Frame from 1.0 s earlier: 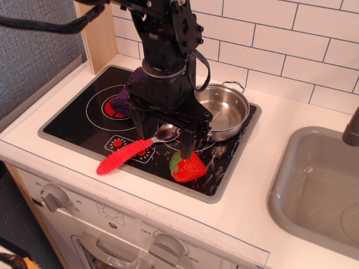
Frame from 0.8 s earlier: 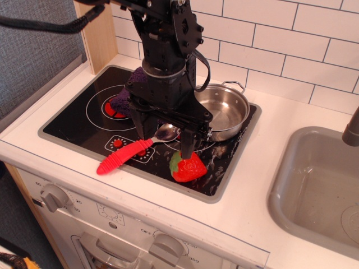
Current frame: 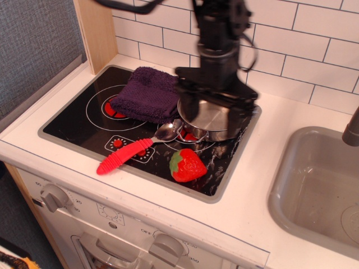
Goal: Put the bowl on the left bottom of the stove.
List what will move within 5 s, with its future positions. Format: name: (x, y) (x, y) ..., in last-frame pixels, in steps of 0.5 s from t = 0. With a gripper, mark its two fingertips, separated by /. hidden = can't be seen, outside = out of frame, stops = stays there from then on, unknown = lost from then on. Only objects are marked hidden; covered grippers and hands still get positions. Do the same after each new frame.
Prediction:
steel pot with two handles: (214, 113) (214, 113) (214, 116) (207, 120) (193, 92) (123, 103) (77, 113) (70, 115) (56, 114) (54, 120) (65, 122)
spoon with red handle: (139, 147) (139, 147) (139, 147) (132, 149) stops
black robot gripper: (190, 120)/(233, 134) (212, 133)/(247, 150) (224, 137)/(240, 148) (226, 136)/(236, 144) (218, 95)/(227, 101) (148, 104)/(158, 110) (100, 114)/(111, 119) (91, 117)/(101, 123) (77, 117)/(86, 122) (78, 126)/(94, 133) (87, 126)/(122, 137)

